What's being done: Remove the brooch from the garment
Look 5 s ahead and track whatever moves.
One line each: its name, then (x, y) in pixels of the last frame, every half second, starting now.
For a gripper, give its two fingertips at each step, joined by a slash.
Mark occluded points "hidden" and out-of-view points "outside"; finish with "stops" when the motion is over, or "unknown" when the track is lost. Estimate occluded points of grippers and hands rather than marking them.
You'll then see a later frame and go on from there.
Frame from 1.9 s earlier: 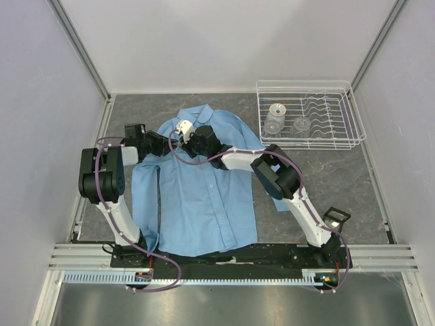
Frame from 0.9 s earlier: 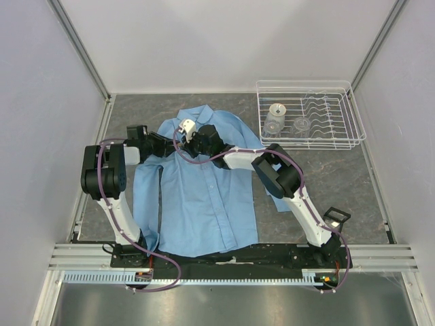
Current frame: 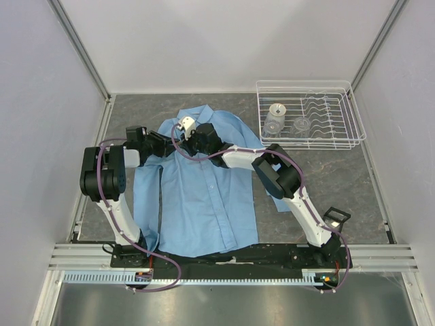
robot's left gripper: (178, 146)/(179, 140) (178, 145)/(179, 140) (178, 143)/(179, 137) (177, 138)/(177, 132) (169, 150)/(169, 143) (172, 146)/(172, 138) (177, 151)/(178, 144) stops

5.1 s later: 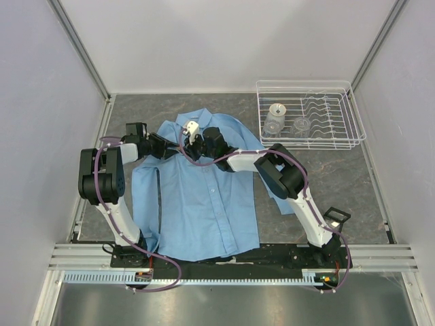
small orange brooch: (182, 148) (182, 149) (183, 151) (182, 149) hidden hidden (195, 123) (215, 148) (231, 168) (228, 169) (224, 171)
robot's left gripper: (177, 151)/(179, 146) (178, 148)/(178, 147) (176, 153)/(178, 149) (174, 153)/(177, 145) (169, 160)/(172, 151) (169, 170)/(172, 163) (166, 164)/(169, 157) (191, 158)/(195, 155) (209, 168)/(210, 168) (214, 173)/(214, 173) (216, 174)/(215, 173)
robot's right gripper: (182, 150)/(182, 150) (182, 151)/(182, 151) (184, 151)/(184, 151) (184, 147)/(184, 147) (187, 141)/(187, 141) (183, 132)/(183, 132) (186, 125)/(186, 125) (224, 150)/(224, 150) (233, 170)/(233, 170) (228, 171)/(228, 171) (224, 173)/(224, 173)

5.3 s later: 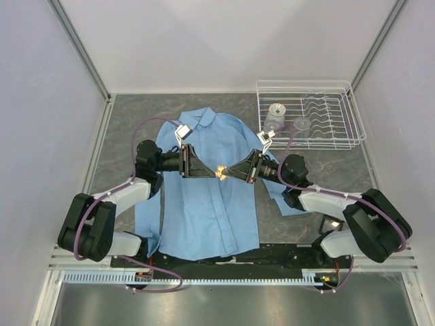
robot's right gripper: (223, 172)/(223, 172) (220, 172)/(221, 171) (219, 168)/(224, 164) (214, 178)/(221, 173) (215, 177)/(220, 173) (216, 176)/(218, 174) (214, 173)/(216, 171) (213, 171)/(215, 169) (210, 170)/(214, 168) (210, 180)/(217, 174) (218, 177)/(223, 172)

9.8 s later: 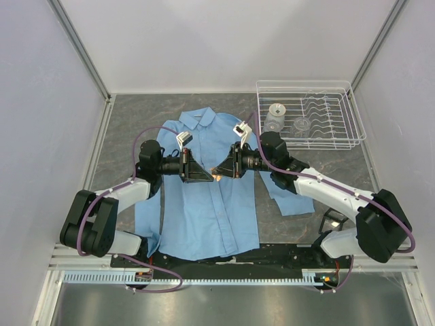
small orange brooch: (215, 174) (215, 173) (216, 174) (218, 174) (218, 174) (220, 173) (253, 177) (293, 197) (312, 211) (317, 216) (326, 212)
robot's right gripper: (213, 172)/(214, 171) (210, 174)/(213, 172) (211, 176)/(217, 171) (219, 170)/(221, 169) (219, 173)/(219, 173) (222, 173)/(222, 173) (251, 175)/(251, 175) (300, 197)/(300, 197) (313, 208)/(313, 208) (319, 214)/(319, 214) (333, 213)/(333, 213)

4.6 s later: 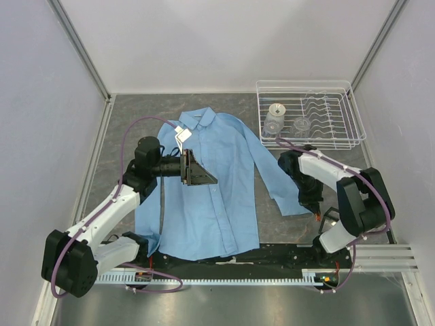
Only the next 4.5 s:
small orange brooch: (317, 217) (328, 210) (331, 212) (331, 217) hidden hidden hidden hidden hidden hidden
robot's right gripper: (319, 214)/(319, 214) (333, 208)/(333, 208) (334, 206)/(334, 206) (333, 214)/(333, 214) (335, 219)/(335, 219) (334, 220)/(334, 220) (332, 220)/(332, 220) (334, 220)/(334, 220) (332, 220)/(335, 220) (329, 220)/(336, 220)

